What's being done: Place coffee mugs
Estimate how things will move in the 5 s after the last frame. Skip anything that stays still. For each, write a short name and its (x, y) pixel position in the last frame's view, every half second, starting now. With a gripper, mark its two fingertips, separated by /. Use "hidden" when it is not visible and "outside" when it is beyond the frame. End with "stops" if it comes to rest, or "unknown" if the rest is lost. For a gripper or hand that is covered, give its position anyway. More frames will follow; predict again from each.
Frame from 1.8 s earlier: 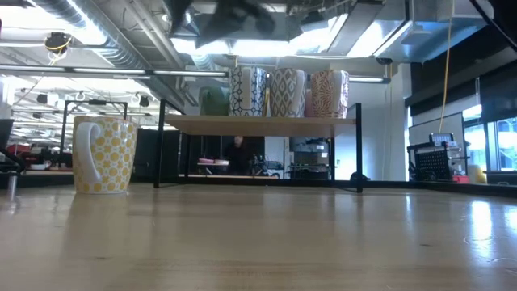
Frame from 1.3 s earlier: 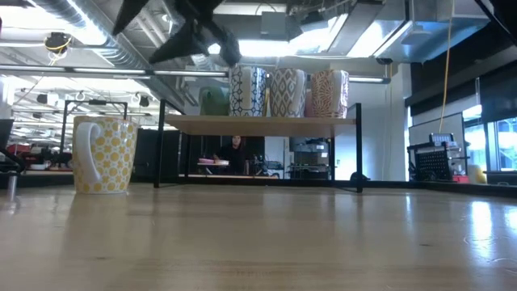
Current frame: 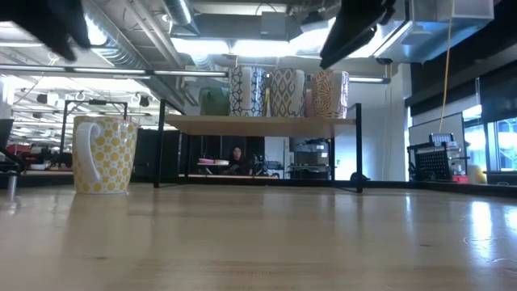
yellow patterned mug: (104, 154) (104, 154) (106, 149) (117, 124) (128, 98) (141, 72) (157, 46) (170, 30) (183, 27) (191, 29) (192, 37)
robot's left gripper: (78, 58)/(90, 47) (64, 111)/(86, 108) (73, 136)/(95, 128) (77, 147)/(93, 143) (81, 139)/(85, 139) (113, 56)/(114, 52) (127, 20)/(128, 15) (140, 13)/(141, 8) (163, 14)/(165, 9) (172, 14)/(174, 11) (177, 24)/(180, 22)
robot's right gripper: (320, 58)/(321, 67) (322, 65)/(321, 73) (322, 65)/(321, 73) (322, 64)/(321, 73) (319, 63)/(322, 74) (313, 63)/(320, 73) (309, 59)/(317, 67) (312, 45)/(320, 52) (315, 36)/(322, 45) (331, 14)/(335, 27) (332, 14)/(336, 27)

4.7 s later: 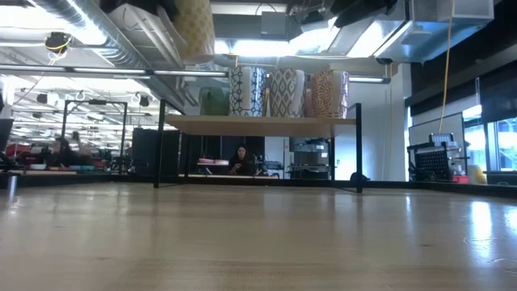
yellow patterned mug: (191, 32) (193, 41) (196, 62) (200, 82) (201, 91) stops
robot's left gripper: (174, 18)/(177, 15) (179, 33)/(183, 30) (188, 66)/(192, 65) (193, 81)/(197, 80) (193, 83)/(198, 82) (190, 81)/(200, 79) (187, 68)/(196, 64) (184, 31)/(187, 22) outside outside outside
robot's right gripper: (332, 14)/(336, 27) (332, 14)/(336, 26) (333, 17)/(337, 28) (334, 18)/(338, 29) (334, 17)/(338, 29) (334, 17)/(338, 29) (335, 16)/(338, 28) (331, 3)/(333, 19) outside outside outside

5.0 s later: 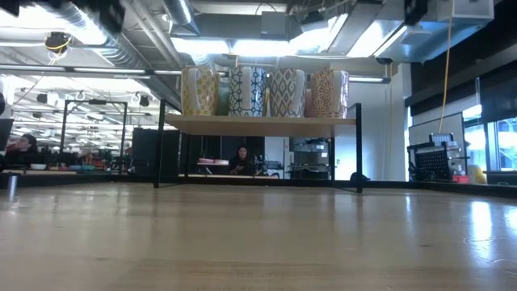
robot's left gripper: outside (127, 20)/(126, 19) (119, 30)/(118, 29) (133, 61)/(132, 60) (135, 68)/(134, 67) stops
robot's right gripper: outside (398, 30)/(396, 33) (408, 45)/(406, 47) (423, 53)/(420, 56) (421, 67)/(418, 69) stops

